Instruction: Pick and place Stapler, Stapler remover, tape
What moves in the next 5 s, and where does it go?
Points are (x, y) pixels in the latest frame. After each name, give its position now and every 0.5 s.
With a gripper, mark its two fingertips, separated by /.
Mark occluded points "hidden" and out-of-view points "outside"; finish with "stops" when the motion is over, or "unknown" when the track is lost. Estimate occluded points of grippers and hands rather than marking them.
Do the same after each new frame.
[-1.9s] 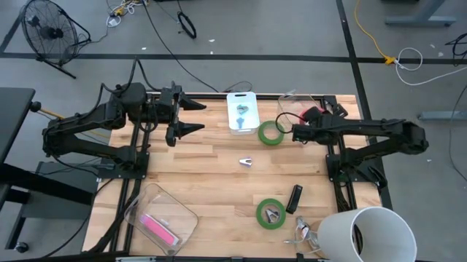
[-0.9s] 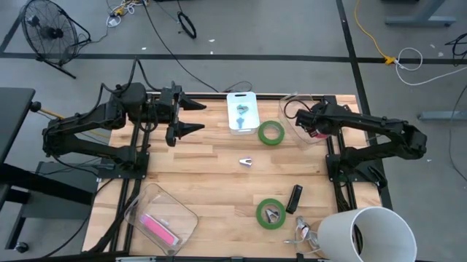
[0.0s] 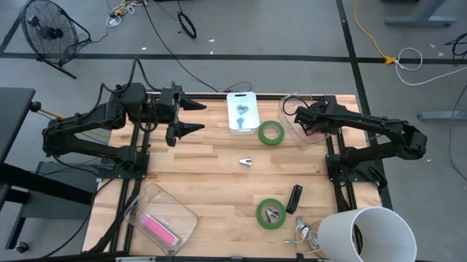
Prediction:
robot's right gripper: (320, 121)/(330, 117) (318, 122)/(330, 116) (295, 115)/(305, 108) (275, 134)/(278, 123) (269, 140)/(270, 129) (267, 146)/(269, 135) (266, 143)/(269, 133) (265, 146)/(268, 136) (265, 146)/(268, 138) (266, 143)/(267, 141) (266, 142)/(267, 140)

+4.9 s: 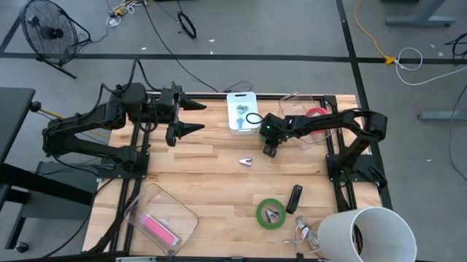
red tape roll: (317, 120) (317, 120) (317, 120) (317, 120) (317, 120) (317, 120) (317, 121) (317, 121) (317, 122) (312, 120) (305, 118)
green tape roll: (273, 132) (273, 134) (273, 137) (279, 128) (299, 111) (309, 110) (305, 111) (304, 110) (297, 113) (293, 116) (293, 116)
robot's right gripper: (266, 142)/(267, 140) (266, 144)/(268, 141) (268, 151)/(268, 149) (269, 139)/(270, 136) (292, 124)/(294, 122) (296, 121)/(299, 119) (293, 115)/(295, 114) (291, 113)/(293, 112) (290, 114)/(295, 112) (288, 115)/(295, 113) (283, 122)/(290, 119)

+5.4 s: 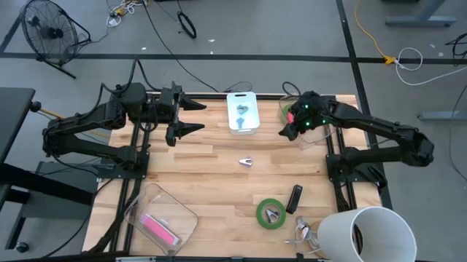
robot's left gripper: (206, 108)/(205, 126) (206, 108)/(205, 126) (206, 108)/(205, 126) (225, 127)/(223, 145) (238, 139)/(236, 155) (247, 148)/(245, 162) (246, 155)/(244, 169) (248, 155)/(247, 169) (247, 155)/(247, 168) (247, 158)/(247, 165) (247, 160)/(247, 164)
robot's right gripper: (278, 134)/(284, 130) (269, 154)/(271, 146) (266, 164)/(267, 155) (266, 161)/(266, 153) (271, 143)/(271, 135) (274, 140)/(274, 132) (273, 142)/(274, 134) stops

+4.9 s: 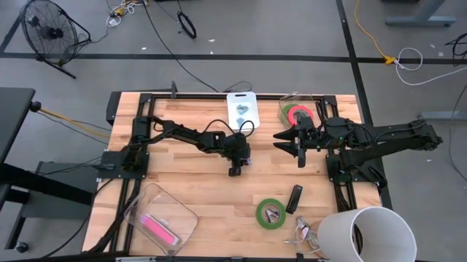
purple staple remover: (246, 162) (248, 157) (248, 132) (242, 110) (238, 106) (236, 110) stops
robot's left gripper: (247, 160)/(247, 164) (249, 157)/(249, 161) (250, 129)/(250, 134) (241, 109)/(243, 113) (237, 104)/(239, 108) (237, 108)/(238, 112) (236, 107)/(239, 113) (236, 105)/(240, 115) (241, 104)/(245, 116) (241, 121)/(242, 135) (226, 125)/(227, 139)
robot's right gripper: (274, 144)/(274, 136) (274, 143)/(274, 136) (274, 144)/(274, 136) (274, 144)/(274, 137) (274, 144)/(274, 137) (274, 143)/(274, 136) (274, 143)/(274, 136) (274, 143)/(274, 136) (274, 144)/(275, 137) (274, 152)/(274, 145) (270, 168)/(271, 157)

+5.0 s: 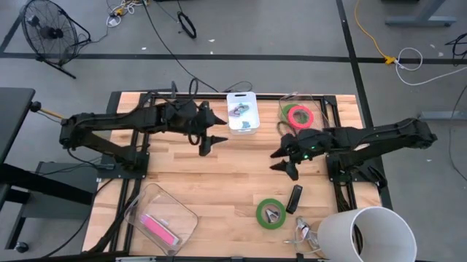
green tape roll: (271, 213) (271, 213) (271, 213) (271, 213) (271, 213) (271, 213) (271, 212) (272, 211) (273, 213) (269, 209) (275, 189)
robot's right gripper: (270, 168)/(271, 157) (273, 188)/(270, 175) (271, 204)/(264, 191) (270, 212)/(262, 199) (268, 210)/(261, 198) (267, 207)/(261, 196) (267, 206)/(262, 197) (266, 204)/(265, 201) (266, 205)/(265, 202) (264, 201)/(262, 198) (258, 180)/(258, 177)

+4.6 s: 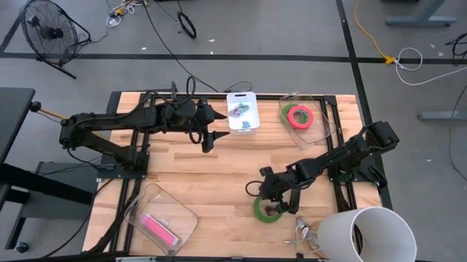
green tape roll: (268, 208) (277, 184) (286, 160) (295, 136) (308, 122) (314, 117) (314, 119) (314, 119) stops
robot's right gripper: (262, 199)/(261, 195) (259, 174)/(260, 171) (277, 144)/(278, 141) (300, 127)/(302, 124) (316, 114)/(318, 112) (323, 111)/(326, 110) (323, 113)/(326, 111) (320, 114)/(325, 112) (317, 116)/(328, 110) (305, 116)/(316, 110) (291, 122)/(298, 115)

